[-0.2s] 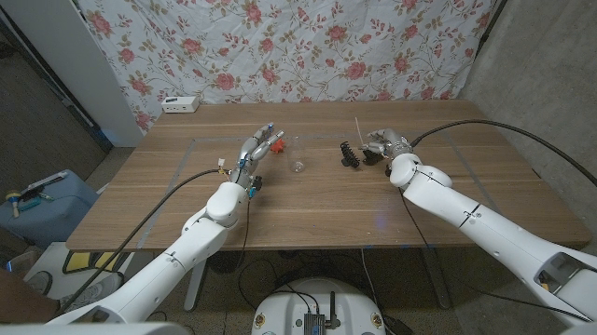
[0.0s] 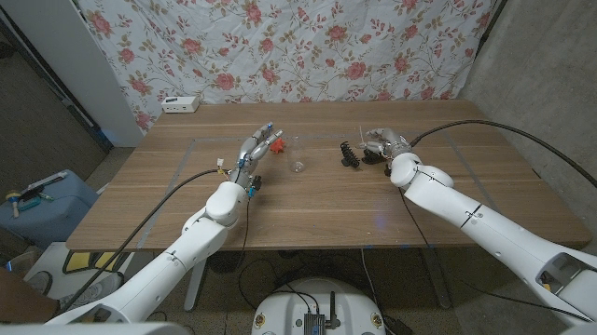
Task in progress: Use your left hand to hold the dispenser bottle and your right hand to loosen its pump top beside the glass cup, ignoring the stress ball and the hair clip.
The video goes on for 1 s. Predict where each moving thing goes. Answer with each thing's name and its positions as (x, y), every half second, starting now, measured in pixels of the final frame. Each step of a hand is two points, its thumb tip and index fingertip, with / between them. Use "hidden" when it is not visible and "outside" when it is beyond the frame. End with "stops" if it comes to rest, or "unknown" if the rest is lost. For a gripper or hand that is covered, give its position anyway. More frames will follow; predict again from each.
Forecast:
left robot hand: (282, 131)/(271, 124) (276, 128)/(269, 122) (271, 125)/(267, 119)
right robot hand: (359, 146)/(367, 134) (353, 137)/(365, 127) (351, 126)/(364, 119)

